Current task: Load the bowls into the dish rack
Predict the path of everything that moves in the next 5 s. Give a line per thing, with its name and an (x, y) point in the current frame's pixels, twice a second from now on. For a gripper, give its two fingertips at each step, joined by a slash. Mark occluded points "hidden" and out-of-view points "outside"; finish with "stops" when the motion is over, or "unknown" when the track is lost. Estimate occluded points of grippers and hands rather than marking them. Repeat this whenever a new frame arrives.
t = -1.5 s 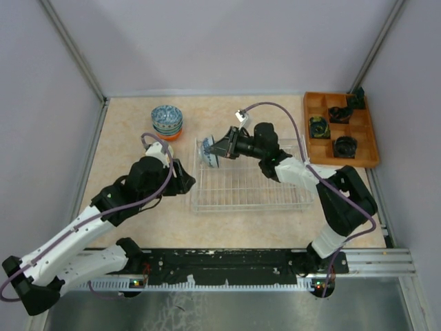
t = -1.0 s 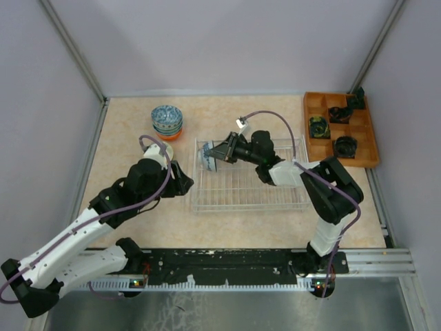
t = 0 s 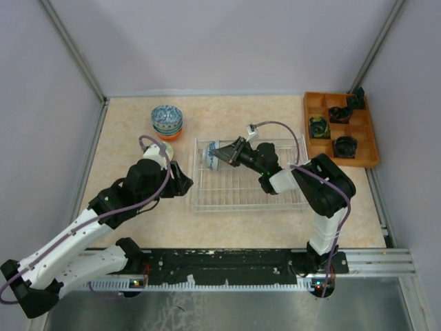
robot's left gripper: (179, 182)/(192, 181) (179, 183)/(192, 182) (179, 184)/(192, 183) (179, 184)/(192, 183) (180, 184)/(193, 183) (180, 184)/(193, 183) (180, 184)/(193, 183) (180, 184)/(193, 183) (175, 179)/(190, 177) (153, 147)/(166, 140) (162, 125)/(172, 118)
robot's right gripper: (212, 151)/(212, 152) (214, 151)/(215, 152) (215, 152)/(218, 154) (215, 154)/(220, 156) (213, 152)/(219, 155) (211, 152)/(217, 154) (211, 151)/(217, 154) (211, 150)/(217, 153) (206, 151)/(214, 152) (215, 145)/(226, 145) (221, 145)/(232, 143)

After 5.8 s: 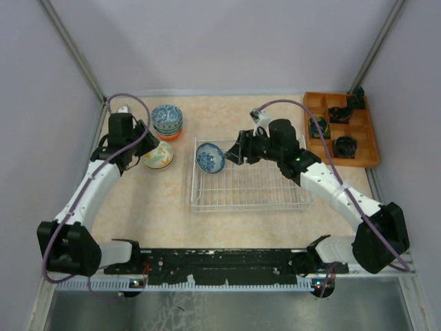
robot's left gripper: (150, 145)/(157, 141) (146, 162)/(149, 160) (138, 158)/(146, 154) (141, 160)/(147, 157) (145, 154)/(145, 154) (143, 154)/(143, 154) (141, 161)/(141, 161) (139, 166)/(139, 166) (139, 165)/(139, 165) (140, 165)/(140, 165) (142, 169)/(144, 168)
robot's right gripper: (225, 155)/(235, 152) (225, 156)/(235, 153) (224, 158)/(234, 154) (224, 158)/(234, 154) (223, 159)/(234, 155) (220, 162)/(230, 158) (208, 169)/(218, 164) (197, 173)/(209, 166) (194, 176)/(207, 169) (188, 172)/(202, 164) (193, 161)/(205, 156)

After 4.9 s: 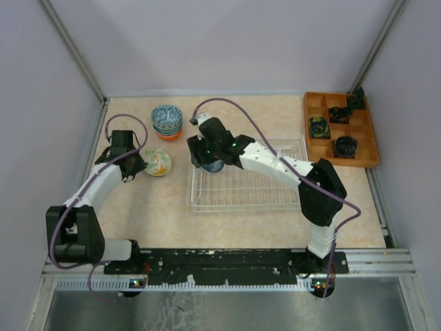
blue and white patterned bowl: (211, 158) (210, 158) (209, 158) (214, 152) (219, 146) (216, 150) (213, 155) (213, 155) (214, 155) (212, 155) (210, 156)
robot's left gripper: (142, 168)/(144, 167) (145, 175)/(150, 172) (146, 178)/(154, 173) (146, 177)/(153, 172) stops
robot's right gripper: (193, 161)/(205, 156) (194, 163)/(205, 157) (200, 162)/(210, 157) (200, 169)/(203, 168) (209, 157)/(209, 157) (208, 150)/(208, 150) (211, 154)/(211, 154) (213, 155)/(214, 155) (215, 155)/(218, 157) (218, 156)/(222, 157) (216, 157)/(222, 159)

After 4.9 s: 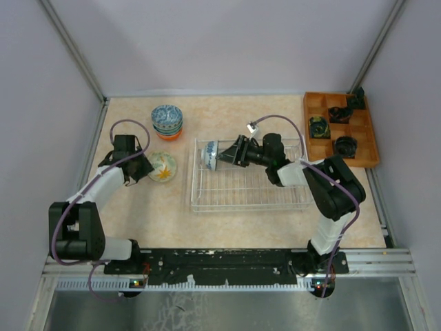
cream bowl with orange flower: (162, 167) (162, 167) (161, 168) (160, 169) (158, 169) (154, 159) (152, 164) stops
robot's left gripper: (146, 174)/(153, 169) (147, 174)/(153, 169) (147, 173)/(152, 170) (141, 172)/(150, 165) (140, 163)/(145, 159) (137, 167)/(140, 165) (135, 168)/(141, 163) (136, 164)/(144, 158) (162, 166)/(171, 163) (158, 166)/(167, 162) (163, 165)/(166, 164)

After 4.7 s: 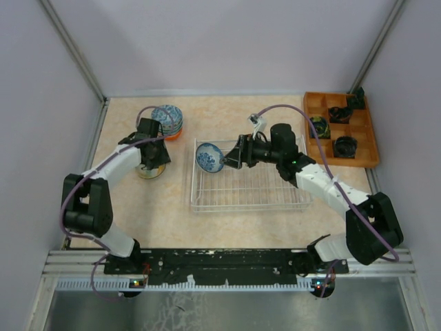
cream bowl with orange flower: (150, 164) (149, 165) (149, 165) (158, 153) (179, 133) (238, 133) (284, 148) (290, 146) (285, 153) stops
robot's left gripper: (158, 166)/(168, 163) (162, 162)/(164, 162) (160, 159)/(161, 158) (157, 148)/(157, 148) (171, 123)/(171, 123) (249, 133)/(249, 133) (284, 143)/(284, 143) (286, 140)/(286, 140) (281, 150)/(281, 150) stops
robot's right gripper: (220, 161)/(230, 158) (220, 161)/(230, 158) (220, 162)/(230, 158) (220, 162)/(230, 158) (241, 148)/(253, 144) (289, 135)/(306, 142) (303, 139)/(319, 151) (303, 140)/(318, 152) (302, 140)/(316, 151) (301, 142)/(315, 152) (288, 142)/(300, 148)

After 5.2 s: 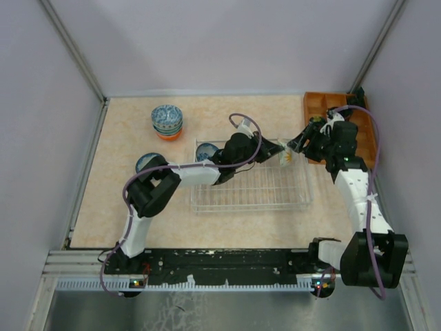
robot's left gripper: (281, 149)/(282, 148) (283, 149)/(285, 148) (289, 149)/(291, 148) (291, 149)/(293, 148) (292, 150)/(295, 148) (290, 151)/(295, 148) (288, 151)/(294, 148) (286, 151)/(294, 147) (283, 152)/(294, 146) (279, 154)/(292, 148) (271, 146)/(284, 141)

